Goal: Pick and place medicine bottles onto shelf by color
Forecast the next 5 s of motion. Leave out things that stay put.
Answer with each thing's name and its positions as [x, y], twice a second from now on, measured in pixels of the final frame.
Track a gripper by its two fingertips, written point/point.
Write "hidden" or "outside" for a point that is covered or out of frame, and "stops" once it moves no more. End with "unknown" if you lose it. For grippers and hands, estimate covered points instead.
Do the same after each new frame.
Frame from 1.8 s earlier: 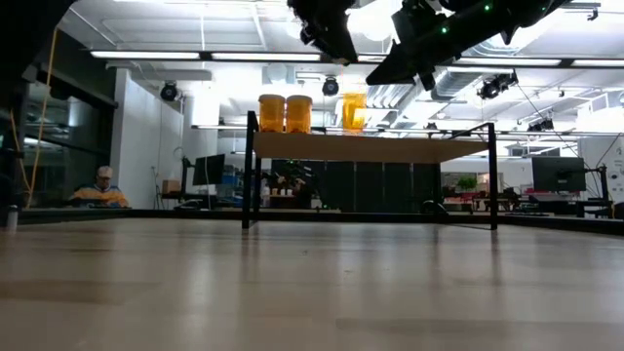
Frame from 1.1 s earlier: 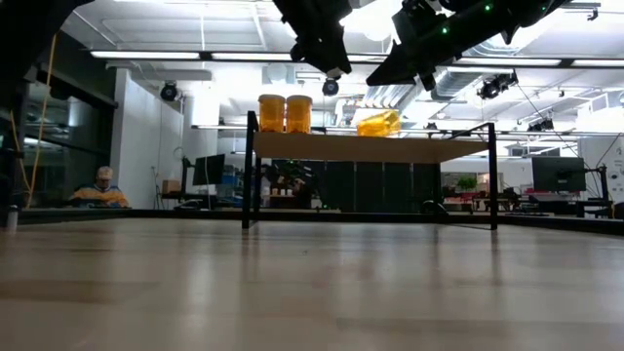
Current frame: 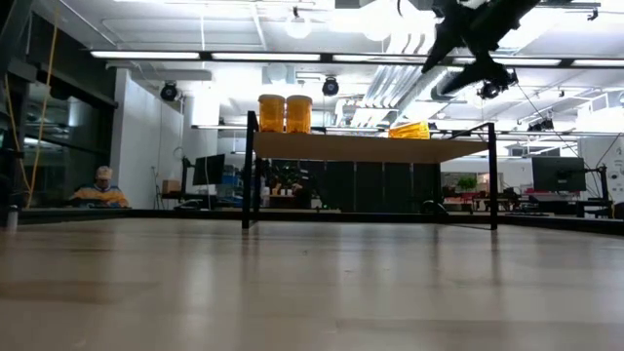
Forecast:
amber pill bottle: [409, 133] [407, 133] [390, 130] [383, 126] [401, 114] [446, 135] [458, 181] [444, 206] [441, 207] stops
robot's right gripper: [422, 74]/[440, 94] [404, 100]/[426, 125] [377, 102]/[397, 129] [382, 113]/[388, 121] [394, 104]/[395, 104] [451, 83]/[451, 83] [460, 189]/[460, 189] [442, 198]/[442, 198] [439, 197]/[439, 197] [428, 183]/[433, 188] [448, 95]/[448, 105]

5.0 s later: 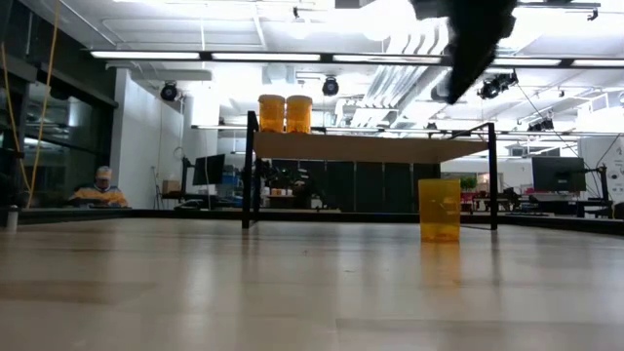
amber pill bottle: [440, 210] [440, 210] [440, 210] [440, 210] [440, 210] [434, 210] [425, 210] [422, 210] [419, 210] stops
white bottle cap: hidden [397, 89] [423, 113] [437, 140] [433, 157] [427, 167] [418, 174] [416, 175] stops
robot's left gripper: outside [393, 16]/outside [449, 114]/[458, 108] [439, 148]/[447, 147] [437, 158]/[442, 157] [433, 168]/[439, 169] [423, 175]/[427, 178] [427, 171]/[431, 175] [424, 174]/[428, 177] [420, 176]/[423, 180] [418, 183]/[421, 187]
robot's right gripper: [448, 95]/[448, 105] [497, 103]/[505, 126] [507, 79]/[515, 100] [521, 118]/[532, 135] [484, 182]/[486, 183] [453, 198]/[453, 198] [445, 194]/[445, 194] [443, 191]/[443, 191] [441, 188]/[441, 188] [440, 188]/[440, 188] [441, 171]/[441, 171]

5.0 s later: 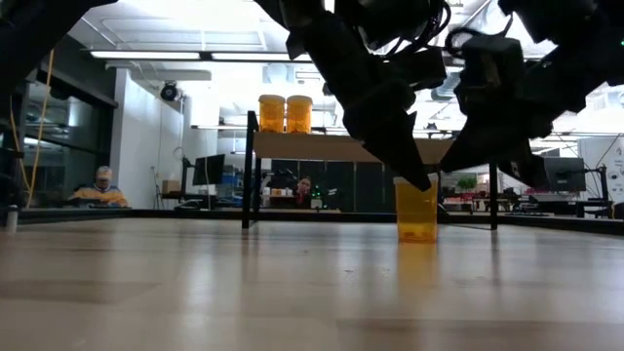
robot's left gripper: [418, 183]/[421, 187] [419, 183]/[422, 187] [419, 185]/[422, 189] [420, 182]/[424, 186] [417, 170]/[427, 171] [393, 145]/[399, 141] [394, 161]/[395, 161] [400, 174]/[400, 174] [402, 178]/[402, 178] stops
robot's right gripper: [441, 171]/[441, 171] [419, 154]/[419, 154] [417, 187]/[417, 187] [425, 197]/[425, 197] [425, 198]/[425, 198] [423, 196]/[423, 196] [423, 196]/[423, 196] [423, 196]/[423, 196] [420, 175]/[420, 175] [427, 181]/[427, 181] [423, 166]/[423, 166]

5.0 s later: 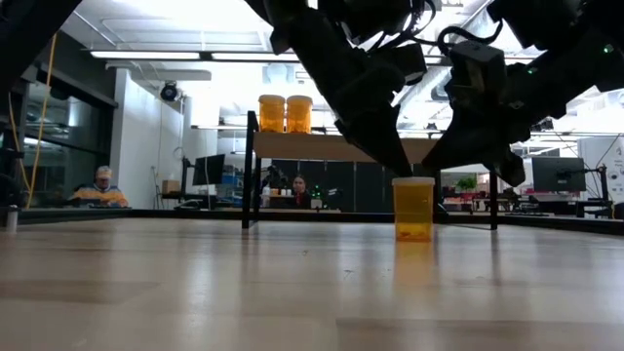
amber pill bottle: [413, 210] [414, 210] [415, 210] [415, 210] [415, 210] [415, 210] [415, 210] [415, 210] [415, 210] [407, 197] [379, 153]
white bottle cap: [413, 181] [414, 181] [415, 181] [415, 181] [415, 181] [415, 181] [415, 181] [415, 181] [414, 181] [406, 169] [379, 128]
robot's left gripper: [403, 179]/[403, 179] [403, 179]/[403, 179] [410, 169]/[410, 169] [387, 156]/[387, 156] [324, 118]/[324, 109] [288, 54]/[291, 34] [282, 23]/[284, 1] outside outside outside outside
robot's right gripper: [423, 166]/[423, 166] [426, 184]/[426, 184] [430, 167]/[430, 167] [430, 140]/[430, 140] [435, 124]/[436, 131] [453, 132]/[454, 166] [426, 164]/[424, 184] [411, 180]/[406, 192] [412, 190]/[408, 197] [410, 188]/[407, 194] [350, 59]/[351, 71]

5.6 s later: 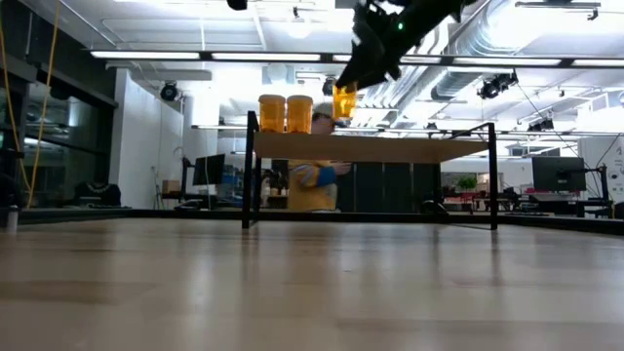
amber pill bottle: [344, 101] [340, 108] [336, 114] [331, 121] stops
white bottle cap: [344, 85] [340, 92] [336, 100] [331, 107] stops
robot's right gripper: [337, 84]/[345, 89] [326, 112]/[336, 117] [322, 107]/[333, 115] [322, 100]/[335, 109] [348, 27]/[355, 45] [416, 4]/[413, 21] [410, 9]/[410, 9] [410, 8]/[410, 8] [413, 23]/[413, 23] [419, 40]/[419, 40] [421, 44]/[421, 44]

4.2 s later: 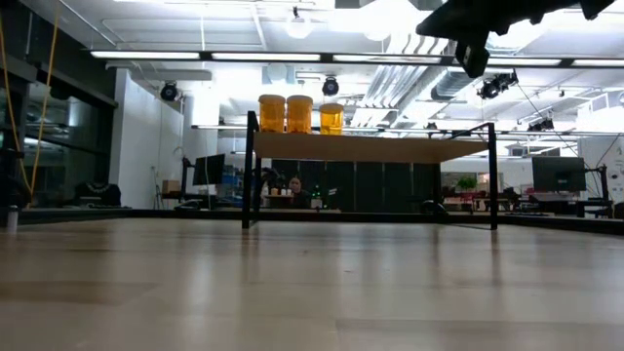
amber bottle with red pills: hidden hidden hidden hidden hidden [207, 74] [242, 93] [272, 107] [277, 107] [286, 107] [302, 103]
robot's left gripper: outside outside outside outside outside [217, 82]/[202, 61] [273, 112]/[269, 91] [274, 113]/[272, 93] [278, 112]/[277, 91] [283, 111]/[284, 92] [299, 107]/[305, 91]
robot's right gripper: [415, 29]/[415, 30] [419, 40]/[419, 40] [421, 44]/[421, 44] [422, 47]/[422, 47] [420, 43]/[420, 43] [414, 35]/[414, 37] [400, 52]/[401, 68] [378, 48]/[379, 92] [357, 84]/[353, 118] [328, 88]/[322, 116] [307, 88]/[304, 116]

